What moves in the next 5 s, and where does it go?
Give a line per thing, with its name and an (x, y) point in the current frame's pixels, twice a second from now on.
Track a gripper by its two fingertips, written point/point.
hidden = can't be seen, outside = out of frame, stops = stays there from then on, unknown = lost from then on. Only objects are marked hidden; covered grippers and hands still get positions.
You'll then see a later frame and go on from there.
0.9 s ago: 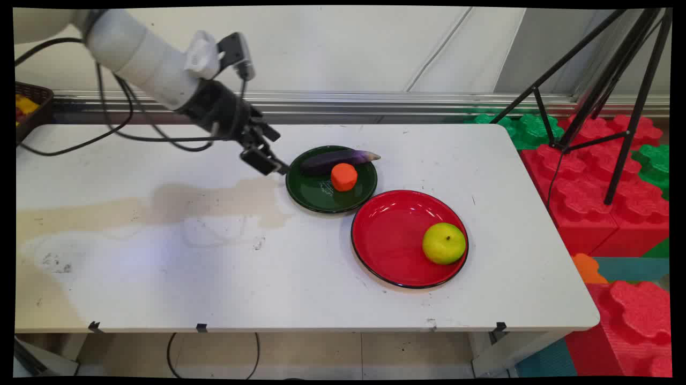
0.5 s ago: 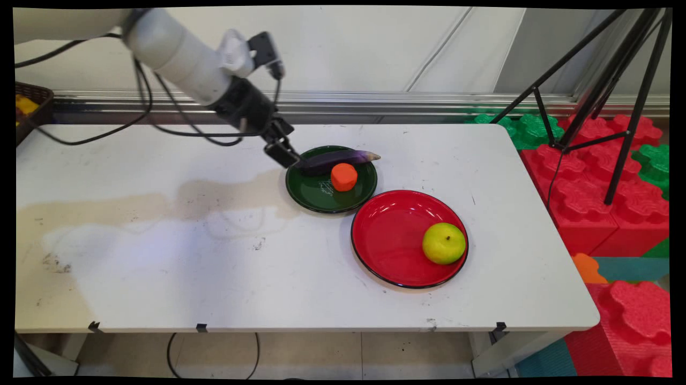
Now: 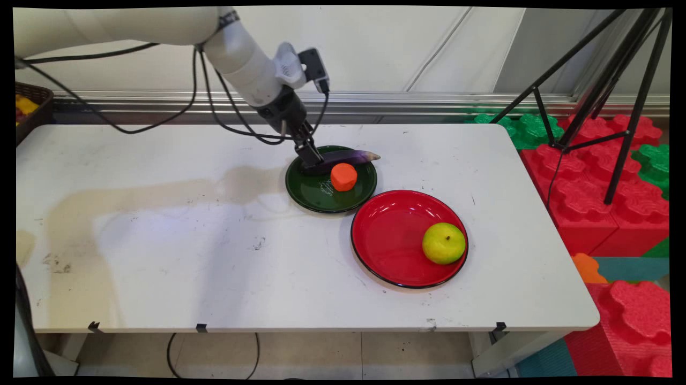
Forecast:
purple eggplant: (337, 160) (337, 160) (337, 160) (334, 156) (328, 143) (325, 135) (311, 165) (295, 198) (290, 221) (293, 235) (295, 249)
robot gripper: (319, 168)/(311, 137) (320, 171)/(314, 143) (320, 173)/(316, 150) (318, 166)/(316, 153) (313, 153)/(310, 141) (307, 146)/(303, 134) (292, 178)/(287, 166) (276, 213)/(271, 201) (273, 237)/(267, 224) (280, 251)/(273, 236) (287, 264)/(279, 249)

